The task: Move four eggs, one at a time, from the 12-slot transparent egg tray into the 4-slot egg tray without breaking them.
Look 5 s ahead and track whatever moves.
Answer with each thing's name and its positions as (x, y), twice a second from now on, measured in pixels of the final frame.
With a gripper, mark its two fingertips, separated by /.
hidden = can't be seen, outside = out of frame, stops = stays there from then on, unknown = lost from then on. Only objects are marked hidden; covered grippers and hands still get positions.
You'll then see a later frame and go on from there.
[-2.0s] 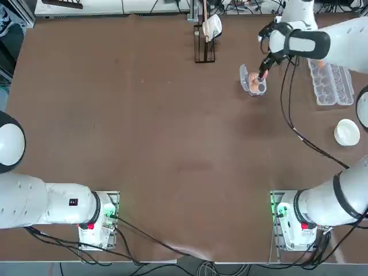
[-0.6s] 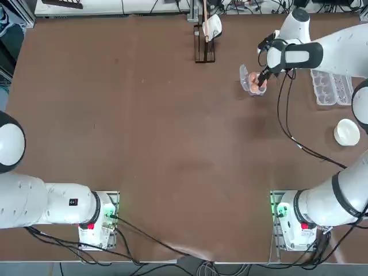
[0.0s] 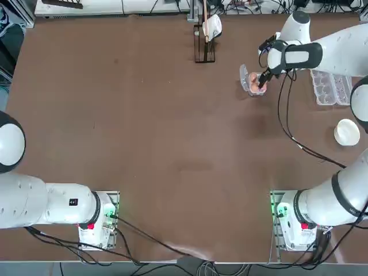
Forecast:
right gripper: (259, 88)/(266, 81) (260, 82)/(267, 76) (283, 68)/(289, 62) (301, 63)/(306, 53) (319, 58)/(323, 45) (320, 63)/(321, 47) (323, 66)/(323, 50) (323, 68)/(323, 52) (322, 68)/(321, 53) (321, 70)/(320, 55) (321, 71)/(320, 56)

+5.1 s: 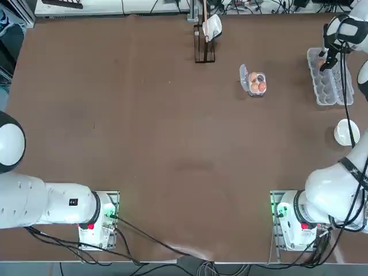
brown egg: (321, 63) (321, 63) (321, 63) (322, 62) (322, 60) (325, 50) (315, 45) (293, 47) (277, 53) (269, 62) (262, 70)
right gripper: (321, 71)/(320, 56) (321, 71)/(320, 56) (322, 70)/(320, 57) (322, 69)/(321, 56) (322, 67)/(321, 55) (326, 57)/(325, 44) (315, 51)/(316, 40) (292, 52)/(296, 43) (274, 58)/(281, 51) (265, 66)/(273, 60) (259, 73)/(267, 68)

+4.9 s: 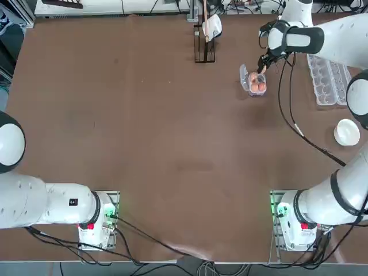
brown egg: (262, 69) (262, 72) (262, 75) stops
right gripper: (259, 72)/(267, 67) (259, 76)/(267, 70) (259, 79)/(267, 72) (258, 80)/(268, 73) (260, 77)/(271, 70) (266, 61)/(279, 55) (273, 46)/(286, 40) (281, 30)/(296, 25) (291, 18)/(308, 16) (297, 14)/(316, 13) (301, 15)/(321, 14)

